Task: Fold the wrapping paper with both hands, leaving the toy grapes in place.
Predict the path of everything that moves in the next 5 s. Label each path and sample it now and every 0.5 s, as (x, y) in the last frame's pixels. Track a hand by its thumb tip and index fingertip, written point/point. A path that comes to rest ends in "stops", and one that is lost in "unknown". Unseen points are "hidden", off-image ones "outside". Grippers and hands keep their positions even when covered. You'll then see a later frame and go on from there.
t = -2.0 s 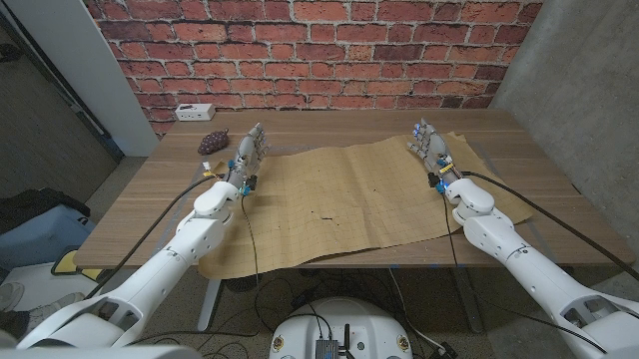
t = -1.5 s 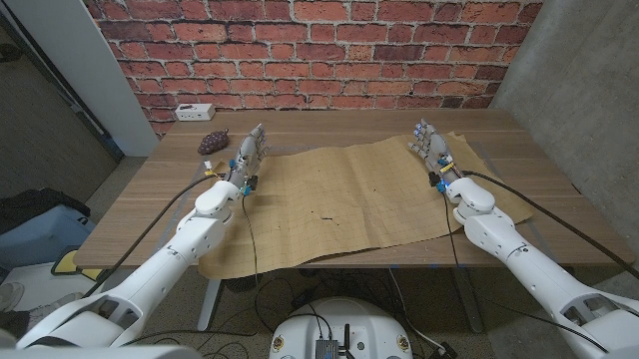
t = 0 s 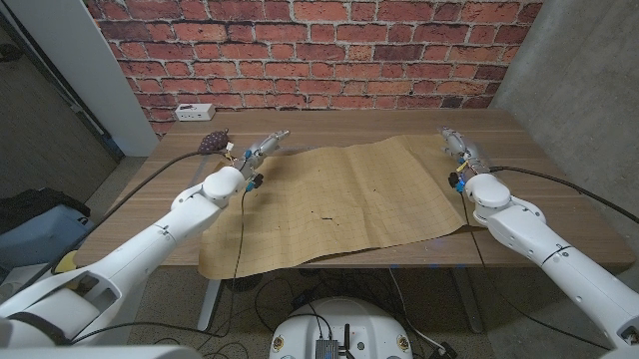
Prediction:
left hand: (288, 132)/(283, 136) (295, 137)/(289, 139) (297, 140)/(291, 141) (300, 144)/(294, 144) (302, 147)/(296, 147) (305, 152)/(297, 150) (307, 156)/(298, 153) stops
right hand: (440, 130)/(445, 132) (453, 135)/(457, 133) (464, 142)/(468, 140) (474, 150)/(479, 147) (484, 157)/(490, 154) (493, 166)/(500, 163) (501, 174)/(509, 171) (508, 180)/(516, 179) (512, 186)/(520, 187) (514, 187)/(522, 190) (517, 187)/(524, 192)

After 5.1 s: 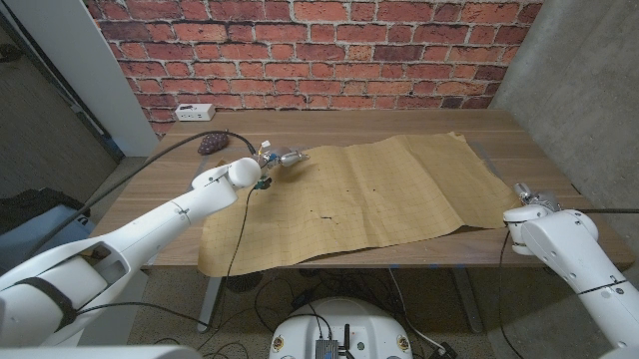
floral kraft wrapping paper: (351, 199) (351, 199) (347, 194) (349, 194) (353, 187) (356, 177) (356, 172) (354, 167) (344, 167) (332, 168) (322, 170)
right hand: (517, 186)/(524, 192) (515, 188)/(521, 193) (492, 196)/(490, 200) (498, 186)/(498, 185) (500, 172)/(501, 166) (501, 156)/(502, 149) (499, 138)/(501, 130) (488, 116)/(490, 108) (460, 97)/(464, 88) (437, 88)/(439, 80) (412, 96)/(417, 88)

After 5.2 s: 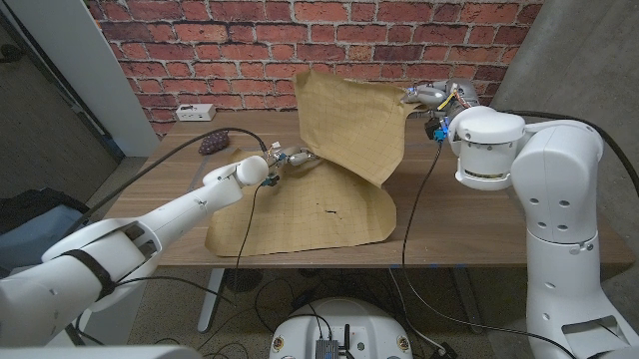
floral kraft wrapping paper: (318, 172) (313, 173) (313, 173) (316, 171) (318, 171) (316, 171) (315, 171) (318, 170) (319, 178) (318, 193) (316, 195)
left hand: (318, 157)/(310, 155) (318, 157)/(312, 156) (319, 160)/(313, 158) (314, 153)/(309, 149) (310, 152)/(305, 148) (307, 166)/(303, 168) (305, 181)/(303, 187) (308, 185)/(309, 191) (313, 183)/(315, 188) (318, 182)/(319, 186) (313, 179)/(318, 183)
right hand: (402, 100)/(408, 92) (391, 96)/(399, 89) (396, 91)/(402, 84) (403, 88)/(410, 81) (406, 87)/(413, 79) (403, 86)/(410, 77) (398, 88)/(406, 79) (392, 91)/(399, 83) (381, 97)/(383, 94) (367, 104)/(361, 111) (360, 109)/(344, 123)

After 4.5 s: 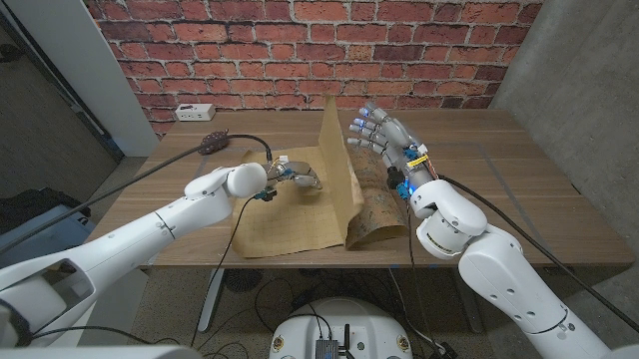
floral kraft wrapping paper: (318, 193) (316, 195) (315, 197) (314, 199) (313, 201) (312, 202) (312, 202) (312, 202) (312, 202) (309, 202) (305, 202)
left hand: (318, 182)/(319, 186) (313, 179)/(318, 183) (300, 163)/(303, 162) (282, 148)/(284, 156) (264, 133)/(265, 151) (267, 143)/(268, 149) (282, 160)/(286, 156) (288, 170)/(291, 167) (295, 181)/(297, 179) (294, 188)/(295, 186) (288, 192)/(286, 190)
right hand: (367, 104)/(361, 111) (360, 109)/(344, 123) (355, 111)/(338, 124) (353, 113)/(336, 124) (351, 115)/(334, 125) (354, 120)/(339, 127) (358, 129)/(354, 134) (364, 136)/(364, 137) (370, 144)/(374, 141) (375, 149)/(384, 144) (380, 153)/(394, 147)

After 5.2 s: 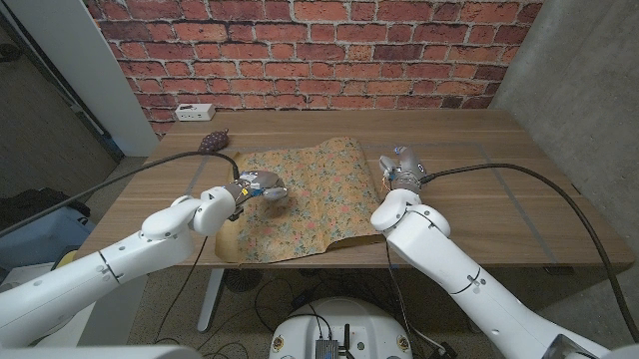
right hand: (382, 158)/(396, 150) (377, 169)/(391, 168) (367, 185)/(381, 188) (367, 187)/(380, 192) (371, 185)/(383, 191) (375, 189)/(387, 195) (375, 193)/(387, 199) (376, 198)/(386, 203) (378, 200)/(389, 204) (386, 194)/(403, 196) (389, 196)/(405, 201)

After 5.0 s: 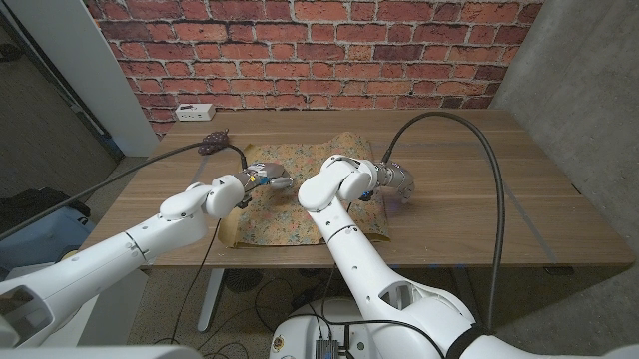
floral kraft wrapping paper: (305, 192) (305, 191) (304, 192) (304, 192) (307, 188) (310, 182) (320, 177) (329, 173) (333, 171) (329, 171) (324, 171)
left hand: (292, 182)/(289, 182) (293, 181)/(290, 182) (294, 179)/(291, 180) (295, 177)/(292, 179) (295, 177)/(293, 179) (299, 175)/(297, 177) (302, 175)/(301, 176) (306, 174)/(304, 175) (307, 175)/(306, 176) (305, 178)/(304, 181) (304, 181)/(303, 186)
right hand: (389, 195)/(405, 200) (385, 206)/(401, 212) (376, 210)/(391, 214) (371, 210)/(384, 213) (369, 204)/(377, 210) (367, 189)/(373, 194) (368, 171)/(373, 172) (368, 153)/(373, 150) (365, 140)/(369, 134) (357, 135)/(361, 129) (348, 129)/(352, 123)

